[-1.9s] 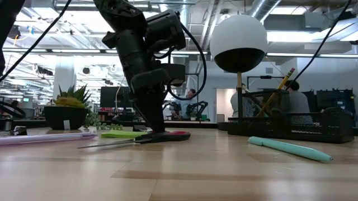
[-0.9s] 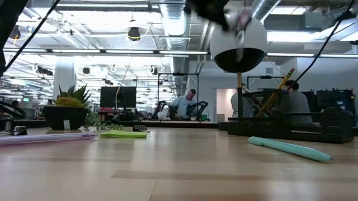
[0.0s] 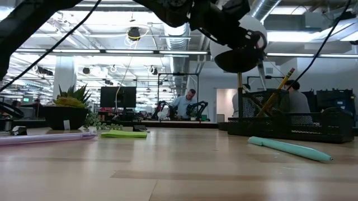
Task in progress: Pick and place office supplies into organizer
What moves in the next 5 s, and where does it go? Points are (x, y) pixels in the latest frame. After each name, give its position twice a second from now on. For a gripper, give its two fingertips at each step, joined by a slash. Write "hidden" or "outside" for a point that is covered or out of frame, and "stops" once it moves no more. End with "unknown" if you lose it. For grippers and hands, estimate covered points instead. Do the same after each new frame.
red and black scissors: (258, 55) (263, 64) (267, 74) (271, 84) (271, 84) (273, 83) (285, 82) (279, 85) (269, 90) (263, 93) (263, 93)
robot's left gripper: (244, 42)/(244, 43) (246, 55)/(247, 55) (262, 60)/(264, 61) (255, 70)/(257, 72) (257, 68)/(259, 69) (254, 71)/(256, 72) (265, 68)/(270, 68) (258, 77)/(268, 80) (249, 64)/(255, 70) (203, 39)/(209, 35) outside

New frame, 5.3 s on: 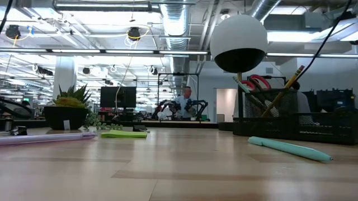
translucent purple pen: (45, 138) (45, 138) (45, 138) (41, 137) (43, 139) (51, 143) stops
robot's left gripper: outside (50, 47)/(51, 33) (46, 96)/(46, 95) (50, 127)/(44, 134) (57, 143)/(52, 153) (142, 120)/(129, 117) (157, 121)/(153, 119) (109, 68)/(92, 59) (97, 62)/(86, 50) (75, 92)/(60, 84) (58, 118)/(28, 114)

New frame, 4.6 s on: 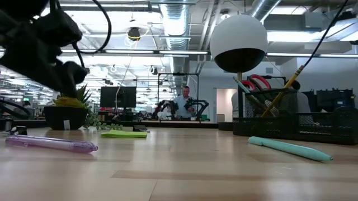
translucent purple pen: (51, 143) (51, 143) (51, 143) (48, 143) (68, 143) (114, 140) (150, 138) stops
robot's left gripper: (75, 97)/(60, 91) (60, 116)/(26, 112) (61, 169)/(25, 175) (62, 178)/(40, 184) (82, 177)/(78, 178) (152, 149)/(152, 149) (177, 139)/(177, 139) (165, 24)/(165, 24) outside outside outside
robot's right gripper: outside outside outside outside outside outside outside outside outside (188, 19)/(188, 19) (157, 81)/(158, 81)

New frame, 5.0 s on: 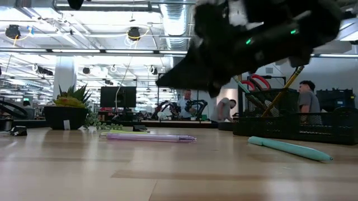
translucent purple pen: (150, 138) (150, 138) (150, 138) (150, 138) (149, 137) (165, 111) (230, 61) (308, 42) (302, 67) (280, 89) (261, 98)
robot's left gripper: outside outside outside (112, 0)/(112, 0) (112, 1)/(112, 1) outside outside outside outside (122, 11)/(122, 11) (123, 12)/(123, 12)
robot's right gripper: (157, 81)/(158, 81) (153, 94)/(157, 98) (148, 151)/(154, 148) (147, 161)/(152, 156) (145, 159)/(145, 158) (144, 137)/(145, 137) (217, 35)/(217, 36) (304, 46)/(305, 46) (297, 76)/(297, 76) (289, 89)/(289, 90) (253, 70)/(254, 73)

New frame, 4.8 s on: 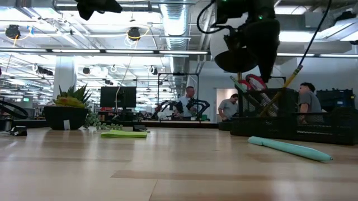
mint green pen: (290, 149) (290, 149) (290, 149) (290, 149) (290, 149) (290, 149) (290, 149) (290, 149) (287, 146) (280, 141) (272, 136)
robot's left gripper: (123, 12)/(123, 12) (124, 9)/(124, 9) (125, 7)/(125, 7) outside outside outside stops
robot's right gripper: (265, 80)/(265, 82) (230, 30)/(233, 37) outside outside (271, 31)/(289, 41) (242, 86)/(254, 88) (242, 126)/(253, 125) (243, 138)/(255, 137) (240, 142)/(251, 141) (241, 142)/(242, 142) (230, 133)/(230, 133)

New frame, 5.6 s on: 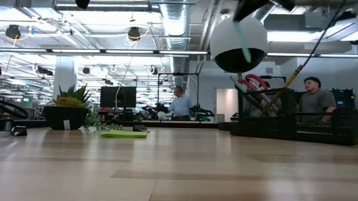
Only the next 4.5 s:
mint green pen: (243, 41) (260, 71) (270, 91) (269, 95) stops
robot's left gripper: outside outside outside outside outside (104, 14)/(104, 14) (89, 27)/(89, 27) (103, 85)/(98, 81) (115, 124)/(111, 127) (115, 138)/(111, 142)
robot's right gripper: (234, 23)/(234, 23) (252, 38)/(252, 38) (261, 75)/(262, 75) (259, 74)/(266, 73) (250, 41)/(257, 44) outside outside outside outside outside

